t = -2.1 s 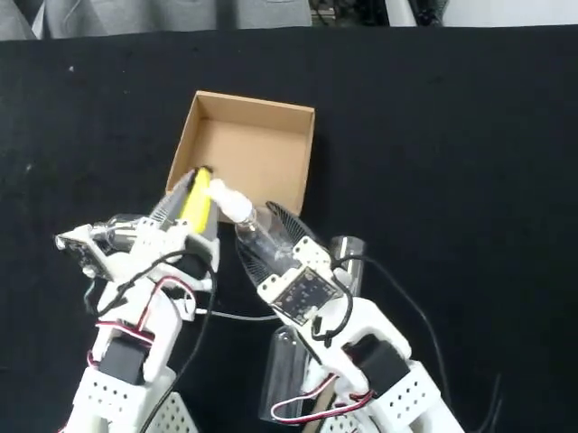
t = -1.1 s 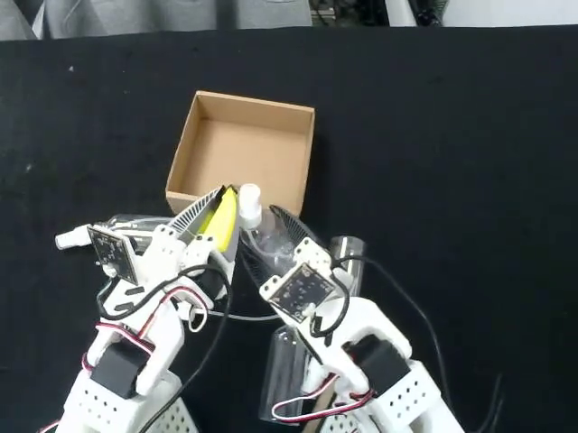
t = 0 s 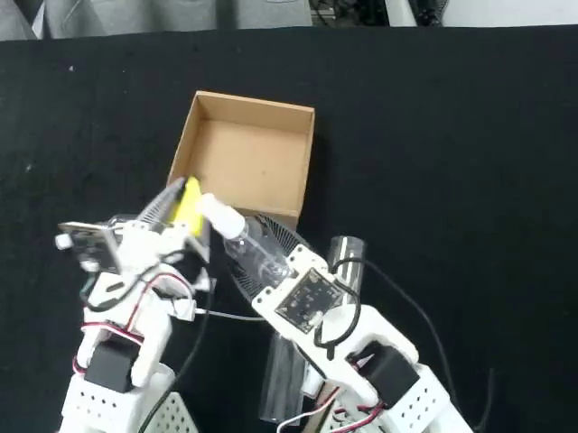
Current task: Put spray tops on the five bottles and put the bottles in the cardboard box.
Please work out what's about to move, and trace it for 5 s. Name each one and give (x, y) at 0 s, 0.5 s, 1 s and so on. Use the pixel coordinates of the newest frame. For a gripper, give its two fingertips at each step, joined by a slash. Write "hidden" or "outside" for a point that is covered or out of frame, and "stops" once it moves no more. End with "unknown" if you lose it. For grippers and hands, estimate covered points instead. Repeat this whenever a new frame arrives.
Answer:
clear bottle with white spray top: (247, 242) (253, 247) (259, 253) (259, 252) (276, 226) (282, 217) stops
left gripper: (184, 178)/(194, 178) (202, 189)/(211, 190) (220, 200)/(228, 201) (191, 191)/(200, 193) (140, 175)/(156, 172) (136, 174)/(157, 169) (148, 172)/(170, 166) (159, 179)/(180, 172) (164, 196)/(185, 191) (167, 202)/(189, 197) (164, 200)/(185, 194)
right gripper: (228, 255)/(256, 215) (230, 257)/(259, 217) (232, 259)/(261, 219) (231, 257)/(262, 218) (250, 229)/(290, 195) (256, 218)/(297, 187) stops

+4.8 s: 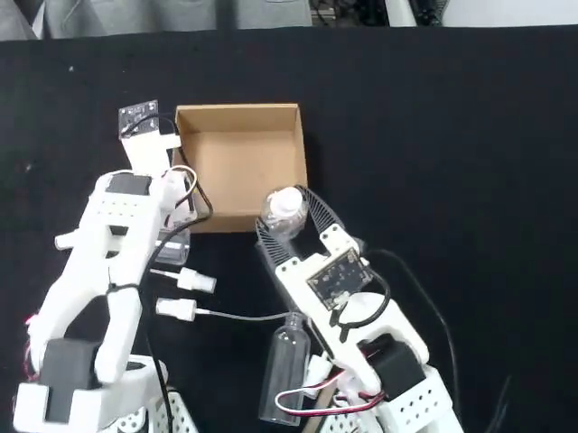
clear bottle with white spray top: (283, 216) (283, 216) (283, 215) (283, 213) (284, 209) (284, 204) (293, 188) (275, 145) (244, 115) (217, 106) (204, 104)
left gripper: (170, 205)/(191, 199) (155, 193)/(176, 186) (138, 186)/(161, 178) (123, 184)/(147, 175) (121, 194)/(145, 187) (127, 207)/(149, 201) (128, 219)/(150, 213) (128, 219)/(150, 213) (129, 220)/(151, 215) (129, 220)/(151, 215) (125, 218)/(146, 212)
right gripper: (257, 216)/(296, 185) (257, 216)/(296, 185) (257, 216)/(297, 185) (257, 216)/(298, 187) (255, 213)/(301, 185) (255, 209)/(303, 182) (264, 192)/(311, 160) (245, 153)/(295, 120) (216, 123)/(263, 96) (197, 115)/(237, 93) (187, 115)/(225, 95)

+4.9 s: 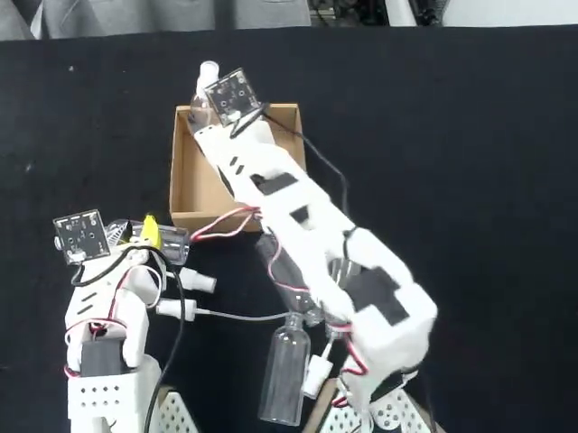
clear bottle with white spray top: (206, 105) (198, 104) (192, 101) (188, 103) (187, 104) (196, 106) stops
left gripper: (129, 220)/(151, 215) (108, 207)/(129, 200) stops
right gripper: (189, 115)/(227, 95) (182, 115)/(219, 95) (176, 113)/(213, 93) (171, 115)/(209, 95) (168, 116)/(208, 97) (177, 124)/(219, 101) (180, 123)/(223, 102) (198, 138)/(241, 118) (226, 170)/(267, 151) (257, 206)/(295, 188) (269, 241)/(307, 223)

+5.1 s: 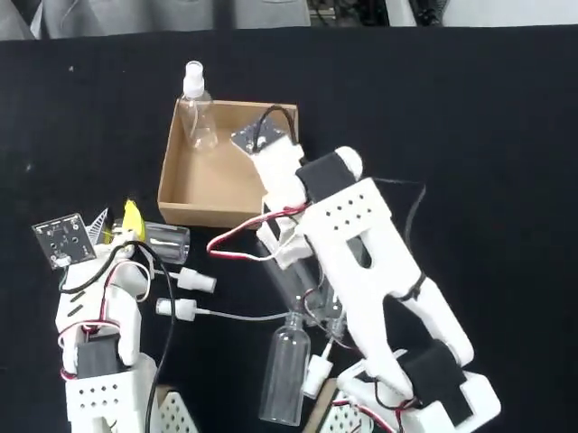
clear open bottle: (289, 277) (289, 277) (286, 281) (275, 295) (282, 293) (304, 281) (326, 269) (353, 246) (374, 238) (384, 229) (389, 227)
clear open bottle: (285, 371) (285, 371) (285, 373) (281, 385) (279, 391) stops
right gripper: (270, 248)/(308, 230) (264, 272)/(302, 251) (258, 293)/(296, 269) (256, 300)/(288, 276) (264, 293)/(293, 270) (284, 276)/(316, 257) (305, 258)/(339, 243) (332, 231)/(368, 223) (354, 221)/(391, 219) (370, 211)/(406, 218) (379, 207)/(409, 226)

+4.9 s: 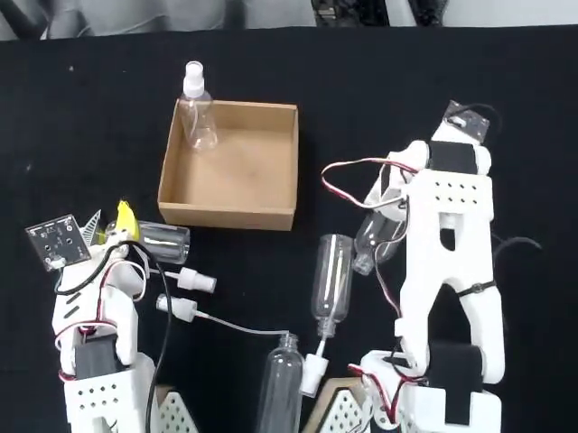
clear open bottle: (386, 227) (403, 224) (403, 223) (407, 245) (406, 241) (404, 236) stops
right gripper: (375, 207)/(407, 223) (396, 206)/(417, 236) (399, 205)/(416, 237) (404, 227)/(418, 261) (398, 216)/(419, 256) (404, 198)/(426, 237) (401, 207)/(431, 230) (398, 216)/(436, 224) (396, 225)/(439, 217) (399, 234)/(436, 211) (402, 243)/(431, 209)

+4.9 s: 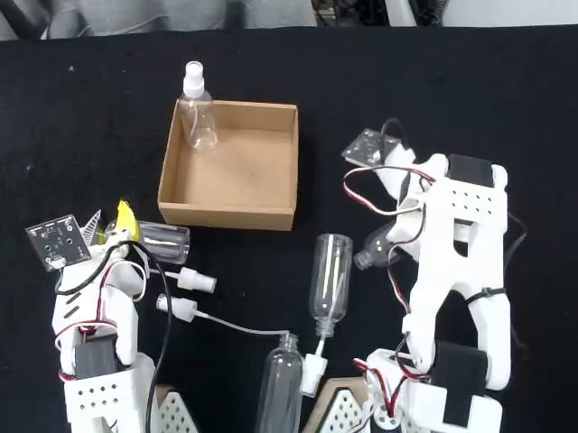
right gripper: (400, 243)/(433, 210) (408, 246)/(426, 206) (401, 257)/(411, 213) (395, 262)/(403, 220) (388, 259)/(406, 222) (383, 256)/(410, 226) (382, 254)/(414, 230) (375, 252)/(406, 227) (371, 252)/(400, 223) (381, 257)/(408, 225) (392, 262)/(416, 227)

